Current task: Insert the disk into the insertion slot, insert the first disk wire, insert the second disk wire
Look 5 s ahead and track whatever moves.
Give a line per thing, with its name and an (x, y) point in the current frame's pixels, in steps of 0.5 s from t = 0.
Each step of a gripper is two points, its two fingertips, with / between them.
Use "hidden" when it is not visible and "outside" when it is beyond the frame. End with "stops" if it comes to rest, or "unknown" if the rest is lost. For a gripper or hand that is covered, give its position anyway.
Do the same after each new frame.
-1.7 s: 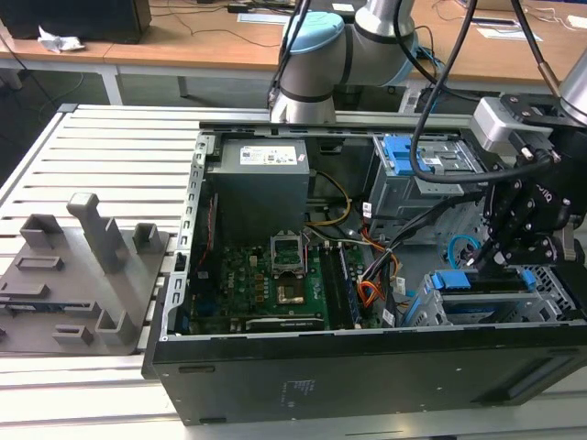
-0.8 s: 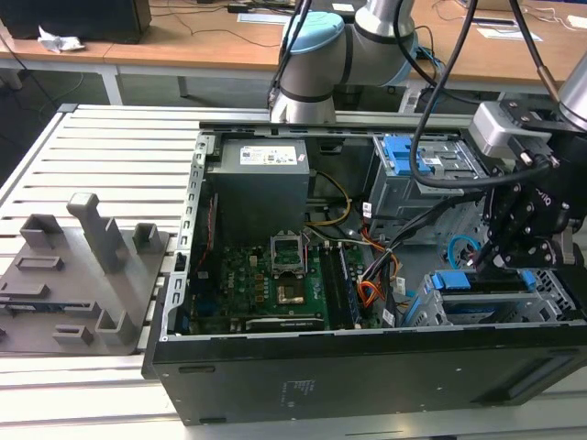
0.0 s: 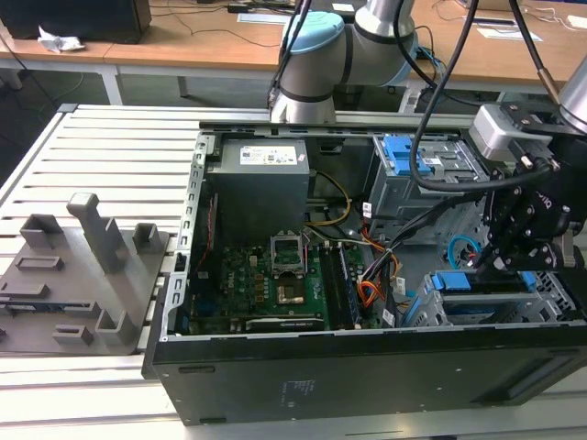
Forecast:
gripper: (486, 269)/(488, 274) (487, 267)/(489, 272) (488, 268)/(491, 273) (489, 270)/(491, 275) (488, 271)/(490, 276) (488, 271)/(490, 276) (495, 261)/(498, 266) (496, 260)/(499, 266) (494, 255)/(502, 270) (488, 264)/(495, 279) (485, 267)/(492, 283)

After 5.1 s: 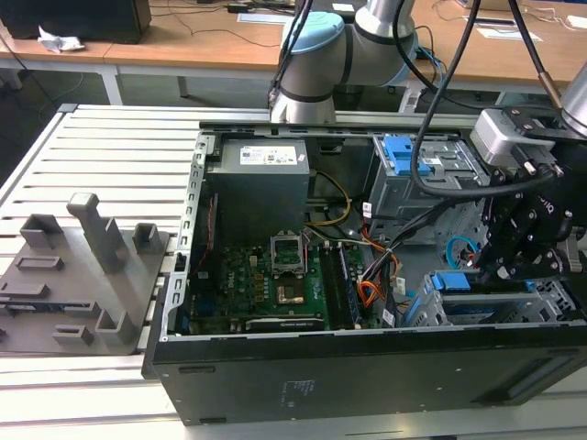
gripper: (485, 267)/(492, 283) (486, 271)/(490, 279) (487, 273)/(489, 278) (487, 273)/(489, 278) (487, 273)/(489, 278) (491, 267)/(493, 272) (492, 266)/(494, 271) (492, 267)/(494, 272) stops

